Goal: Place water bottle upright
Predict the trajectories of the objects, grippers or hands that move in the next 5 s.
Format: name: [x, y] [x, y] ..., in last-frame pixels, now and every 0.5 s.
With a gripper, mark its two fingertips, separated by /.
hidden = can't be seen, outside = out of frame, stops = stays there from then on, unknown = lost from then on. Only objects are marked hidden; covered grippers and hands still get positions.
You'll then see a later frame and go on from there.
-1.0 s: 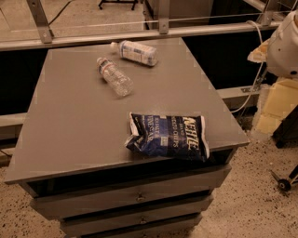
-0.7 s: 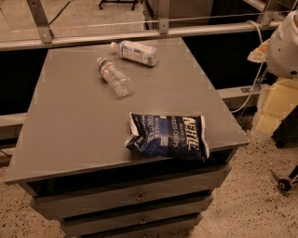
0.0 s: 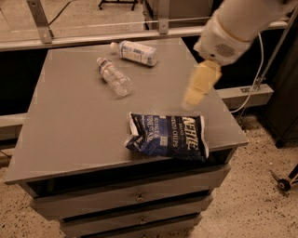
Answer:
clear plastic water bottle: [115, 78] [115, 78] [115, 78] [115, 78] [115, 78] [115, 78] [115, 78] [114, 78] [117, 76] [119, 62] [122, 35]
robot gripper with yellow fingers: [187, 107]/[195, 49] [130, 87]/[147, 44] [99, 75]/[129, 42] [87, 72]/[125, 45] [86, 77]/[127, 52] [85, 82]/[129, 58] [92, 87]/[127, 66] [98, 85]/[119, 71] [105, 81]/[117, 72] [105, 66]/[117, 56] [105, 38]/[117, 29]

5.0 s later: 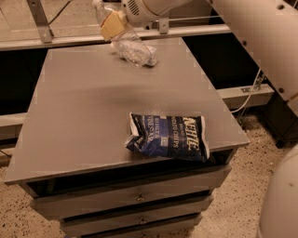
clear plastic water bottle: [122, 35] [131, 31] [137, 34] [139, 36] [139, 39] [147, 50] [158, 58] [168, 62] [175, 64] [176, 70] [174, 73]
robot gripper with yellow fingers: [105, 38]/[117, 29] [111, 30]/[122, 21] [118, 32]/[127, 23] [121, 35]/[129, 25] [122, 38]/[130, 27] [133, 51]/[141, 40] [146, 58]/[154, 48] [156, 61]/[164, 51] [164, 63]/[172, 53] [171, 76]/[176, 58] [182, 96]/[180, 57]

